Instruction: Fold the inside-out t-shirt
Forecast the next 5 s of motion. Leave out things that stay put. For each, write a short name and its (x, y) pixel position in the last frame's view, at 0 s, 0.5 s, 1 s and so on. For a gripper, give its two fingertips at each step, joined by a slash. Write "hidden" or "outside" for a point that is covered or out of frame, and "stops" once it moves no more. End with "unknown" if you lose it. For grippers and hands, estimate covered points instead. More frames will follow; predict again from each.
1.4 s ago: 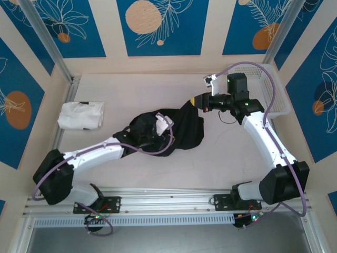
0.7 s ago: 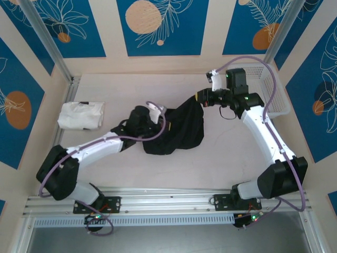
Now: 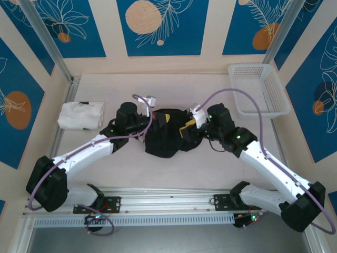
robot's left gripper: (169, 113)/(169, 113) (165, 111)/(165, 111) (143, 110)/(148, 109) (154, 122)/(162, 126) (163, 126)/(168, 128) (169, 112)/(169, 112) (170, 104)/(170, 104) (170, 103)/(170, 103) (170, 104)/(170, 104) (162, 101)/(162, 101) (151, 102)/(151, 102)
robot's right gripper: (180, 130)/(186, 125) (174, 131)/(174, 131) (174, 126)/(174, 126) (175, 124)/(175, 124) (176, 124)/(176, 124) (184, 108)/(184, 108) (189, 106)/(190, 106) (179, 127)/(184, 123) (169, 124)/(172, 122) (174, 120)/(174, 120) (173, 114)/(173, 113)

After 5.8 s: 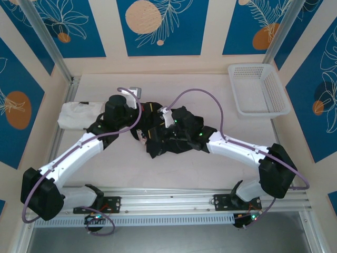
robot's left gripper: (151, 102)/(151, 102) (150, 102)/(151, 102) (146, 104)/(146, 104) (145, 118)/(151, 118) (151, 115)/(159, 115) (164, 112)/(164, 112) (162, 108)/(162, 108) (158, 113)/(158, 113) (154, 114)/(159, 118) (162, 115)/(171, 121) (174, 117)/(174, 117)
robot's right gripper: (148, 132)/(155, 129) (152, 125)/(152, 125) (163, 117)/(164, 117) (166, 115)/(167, 115) (168, 119)/(168, 119) (173, 119)/(173, 119) (186, 113)/(187, 113) (192, 112)/(192, 112) (189, 114)/(189, 114) (187, 115)/(187, 115) (191, 116)/(191, 116)

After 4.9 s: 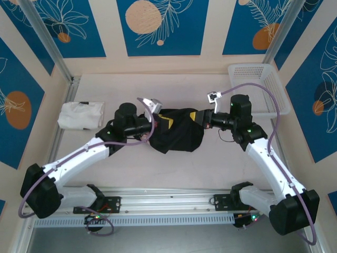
robot's left gripper: (173, 118)/(173, 118) (174, 115)/(174, 115) (173, 114)/(173, 114) (172, 114)/(172, 114) (152, 113)/(161, 116) (167, 126)/(173, 131) (169, 123)/(169, 123) (167, 121)/(167, 121) (167, 122)/(167, 122) stops
robot's right gripper: (191, 115)/(191, 115) (195, 119)/(199, 118) (176, 130)/(180, 126) (179, 124)/(179, 124) (175, 120)/(175, 120) (174, 118)/(174, 118) (182, 116)/(183, 115) (186, 126)/(192, 123) (180, 129)/(185, 127) (176, 121)/(177, 120) (179, 119)/(179, 119)

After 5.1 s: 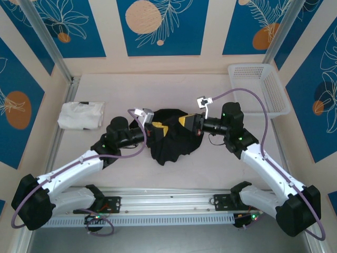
black t-shirt with floral print: (170, 133) (170, 134) (170, 134) (170, 135) (170, 135) (171, 139) (172, 141) (172, 141) (172, 141) (171, 140) (164, 105)
robot's left gripper: (166, 123)/(167, 124) (161, 122)/(167, 127) (155, 118)/(162, 128) (172, 121)/(176, 131) (173, 132)/(173, 132) (162, 159)/(164, 166) (133, 126)/(144, 126) (133, 129)/(143, 126) (139, 125)/(141, 124) (143, 119)/(143, 119) (135, 76)/(135, 76)
robot's right gripper: (180, 119)/(180, 119) (180, 121)/(180, 121) (179, 120)/(179, 120) (179, 120)/(179, 120) (181, 122)/(182, 122) (183, 128)/(186, 127) (170, 119)/(179, 118) (158, 121)/(168, 118) (170, 114)/(181, 111) (179, 114)/(179, 114) (198, 69)/(198, 69)

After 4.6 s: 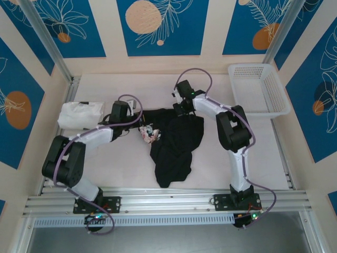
black t-shirt with floral print: (171, 140) (162, 96) (183, 141) (183, 145) (183, 145) (183, 137) (174, 129) (163, 121) (164, 128) (170, 129) (170, 130)
robot's left gripper: (143, 115)/(143, 115) (132, 69)/(132, 69) (169, 136)/(173, 141) (154, 129)/(163, 134) (170, 155)/(176, 159) (164, 125)/(164, 125) (137, 85)/(137, 85) (132, 77)/(132, 77) (151, 96)/(160, 97) (167, 146)/(177, 151) (172, 151)/(172, 151)
robot's right gripper: (179, 111)/(179, 111) (203, 68)/(204, 68) (212, 124)/(216, 124) (193, 140)/(202, 138) (196, 148)/(196, 148) (201, 117)/(202, 117) (202, 91)/(202, 91) (207, 88)/(207, 88) (210, 102)/(213, 103) (190, 129)/(199, 129) (190, 143)/(196, 143)

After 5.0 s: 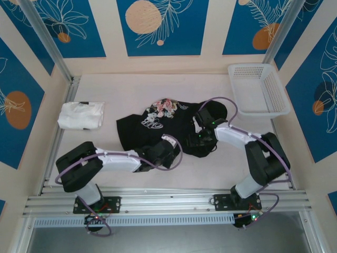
robot's left gripper: (172, 151)/(172, 151) (140, 134)/(140, 134) (138, 138)/(138, 138) (138, 142)/(138, 142) (140, 149)/(147, 150) (160, 131)/(168, 136) (174, 128)/(174, 128) (172, 125)/(172, 125) (170, 124)/(171, 124) (169, 124)/(169, 124) (153, 119)/(153, 119)
robot's right gripper: (190, 143)/(196, 143) (202, 130)/(202, 130) (184, 138)/(192, 135) (171, 142)/(173, 141) (176, 123)/(176, 123) (176, 126)/(176, 126) (190, 124)/(192, 123) (181, 138)/(186, 135) (171, 140)/(176, 138) (169, 130)/(170, 130) (173, 127)/(173, 127)

